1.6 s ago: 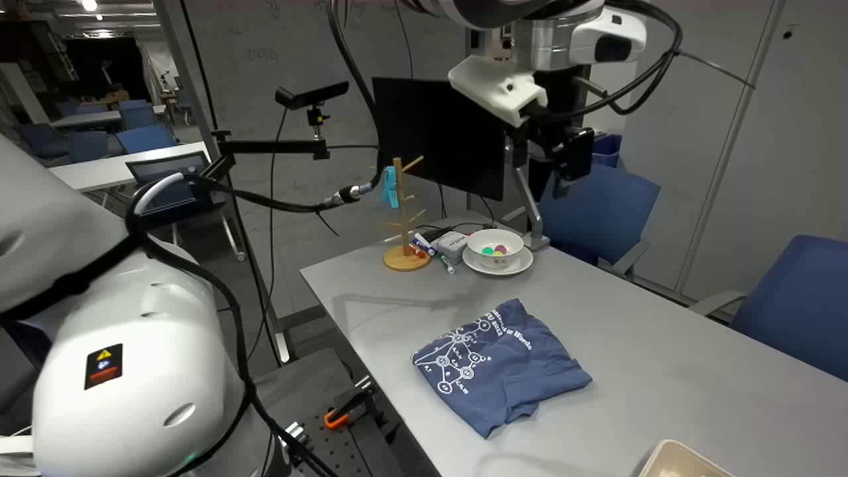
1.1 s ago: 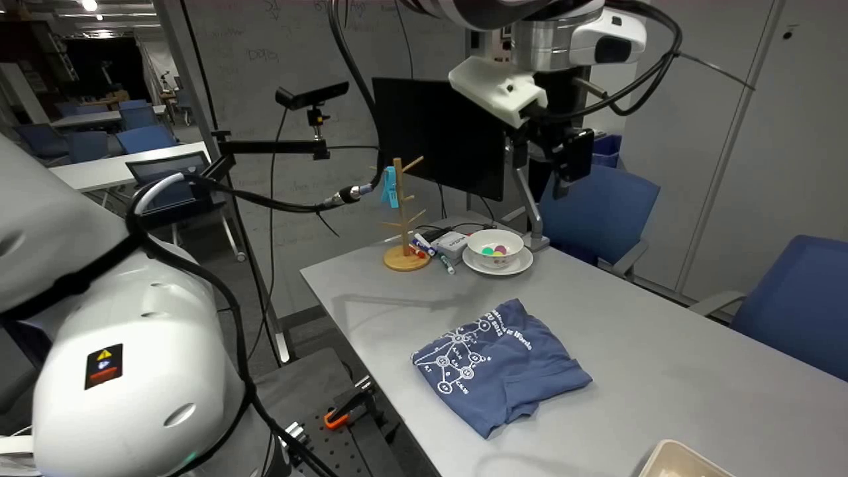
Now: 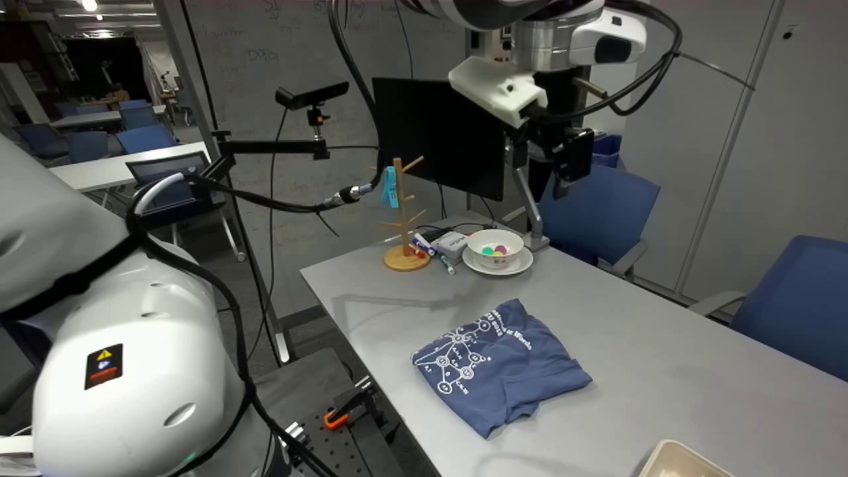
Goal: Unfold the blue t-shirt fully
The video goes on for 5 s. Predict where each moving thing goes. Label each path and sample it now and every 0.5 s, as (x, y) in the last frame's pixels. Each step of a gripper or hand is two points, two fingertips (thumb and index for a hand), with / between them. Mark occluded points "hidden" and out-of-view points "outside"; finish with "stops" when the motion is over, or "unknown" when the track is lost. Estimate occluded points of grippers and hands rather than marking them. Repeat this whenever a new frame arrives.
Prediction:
gripper: (561, 197)/(523, 169) (558, 200)/(521, 172) (553, 254)/(520, 223) (539, 311)/(511, 276) (537, 315)/(509, 280) (535, 355)/(507, 319) (522, 367)/(495, 335) (534, 381)/(505, 349) (564, 392)/(533, 359) (573, 404)/(541, 370) (563, 399)/(542, 377)

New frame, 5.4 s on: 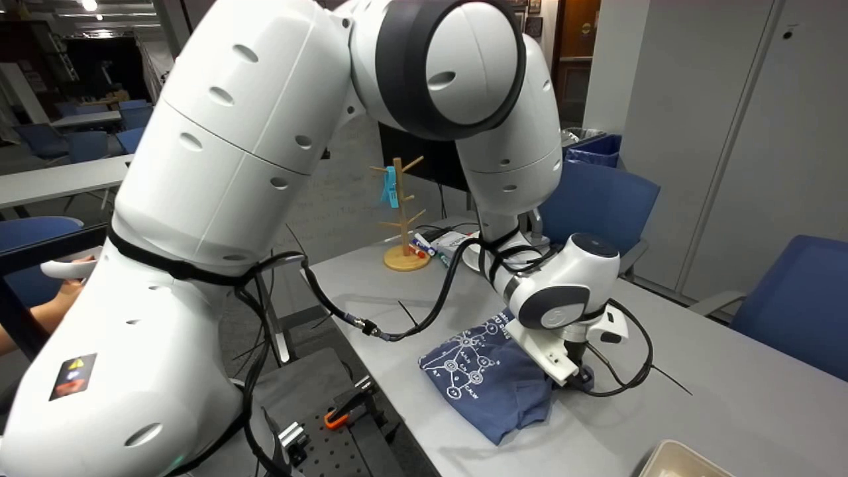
blue t-shirt: (506, 372) (506, 372) (506, 372) (502, 370) (500, 369) (500, 368) (500, 365) (495, 356) (487, 347) (476, 339) (462, 334)
operator's hand: (82, 260)/(109, 274) (90, 261)/(111, 270) (53, 264)/(99, 252) (45, 249)/(92, 255) (40, 236)/(81, 261) (32, 233)/(71, 264) (26, 167)/(46, 192) (13, 120)/(25, 142) (7, 100)/(20, 122) (12, 90)/(22, 117) (21, 95)/(27, 122)
gripper: (555, 388)/(549, 381) (561, 391)/(542, 374) (561, 386)/(537, 365) (551, 375)/(547, 370) (556, 374)/(541, 360) (550, 366)/(546, 363) (544, 353)/(543, 352) (488, 291)/(487, 290) (433, 263)/(432, 263) (393, 259)/(393, 258) (371, 265)/(365, 257)

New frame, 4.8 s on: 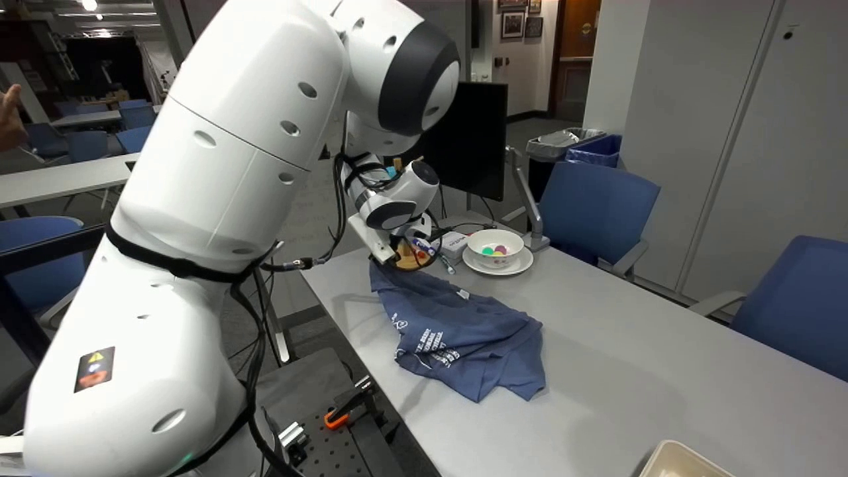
operator's hand: (16, 86)/(21, 117) (28, 107)/(36, 130) (35, 117)/(59, 135) (42, 126)/(82, 138) (50, 143)/(106, 150) (64, 185)/(116, 191) (67, 212)/(111, 219) (46, 220)/(98, 224) (52, 235)/(97, 239) (68, 249)/(101, 255) (64, 243)/(99, 248)
gripper: (375, 261)/(373, 258) (380, 273)/(367, 257) (424, 302)/(403, 280) (472, 312)/(446, 295) (498, 295)/(470, 284) (521, 312)/(494, 300) (520, 318)/(497, 306) (519, 318)/(498, 305) (518, 318)/(497, 306) (520, 330)/(499, 317) (525, 342)/(508, 330)

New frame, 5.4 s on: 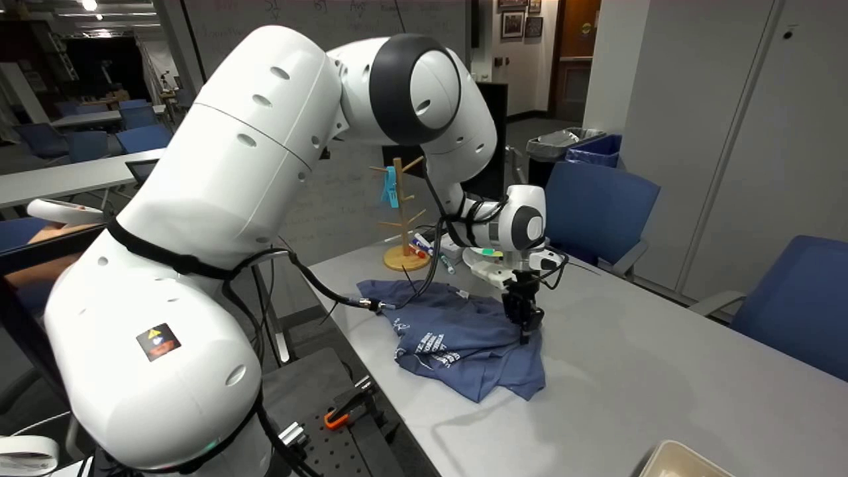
operator's hand: (57, 227)/(95, 231) (7, 164)/(41, 172) (0, 142)/(17, 150) (6, 135)/(20, 147) (11, 130)/(23, 146) (7, 130)/(17, 148) (7, 131)/(13, 150) (11, 152)/(31, 166) (16, 173)/(49, 182) (32, 199)/(69, 203) (46, 235)/(80, 239)
gripper: (525, 344)/(518, 338) (520, 336)/(520, 335) (492, 299)/(491, 299) (451, 277)/(450, 277) (418, 260)/(418, 260) (410, 251)/(410, 251) (410, 248)/(404, 243) (422, 271)/(402, 253) (454, 296)/(425, 281) (453, 299)/(426, 286) (457, 314)/(432, 301)

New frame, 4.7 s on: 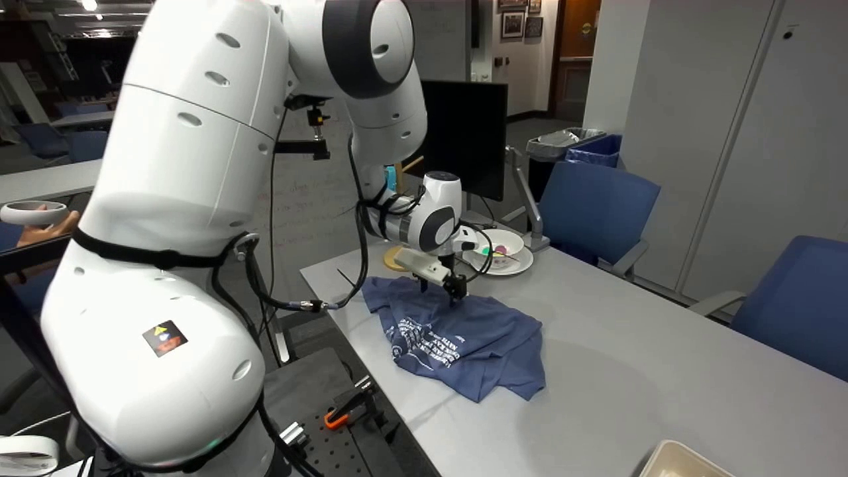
blue t-shirt: (457, 335) (457, 335) (466, 335) (495, 346) (542, 375) (555, 380) (563, 382) (560, 379) (566, 381) stops
operator's hand: (40, 208)/(77, 212) (50, 249)/(82, 253) outside outside outside outside outside (38, 265)/(77, 262) outside outside (0, 207)/(21, 211)
gripper: (452, 304)/(426, 291) (462, 319)/(437, 305) (471, 326)/(448, 311) (498, 338)/(475, 321) (546, 360)/(519, 343) (570, 363)/(544, 347) (567, 363)/(545, 342) (562, 365)/(540, 340) (571, 365)/(547, 341) (600, 363)/(573, 338) (598, 353)/(573, 328)

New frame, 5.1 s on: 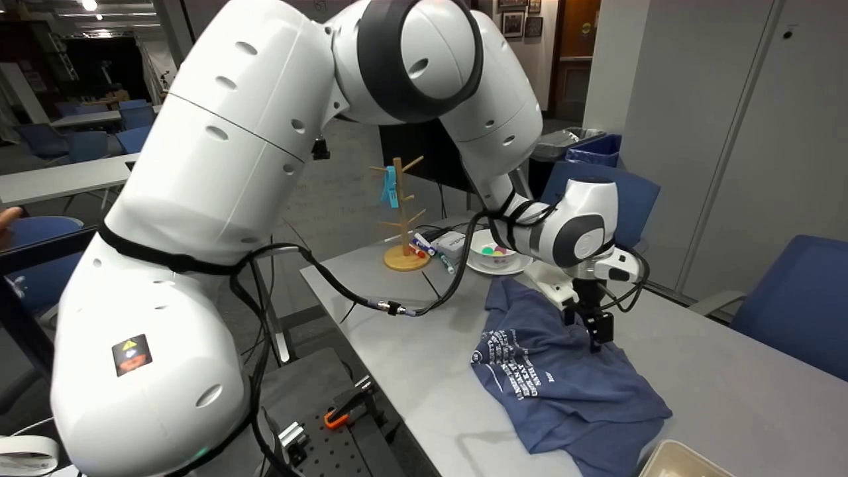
blue t-shirt: (568, 382) (568, 382) (570, 382) (571, 383) (571, 383) (568, 379) (552, 382) (534, 385) (525, 387) stops
operator's hand: (0, 207)/(21, 211) (27, 227)/(65, 253) outside outside outside outside outside outside outside outside outside
gripper: (595, 351)/(571, 326) (582, 339)/(568, 324) (583, 339)/(581, 338) (593, 342)/(592, 342) (595, 346)/(594, 345) (530, 352)/(529, 352) (449, 390)/(449, 389) (404, 409)/(403, 408) (407, 413)/(387, 393) (443, 397)/(407, 367) (488, 373)/(451, 351)

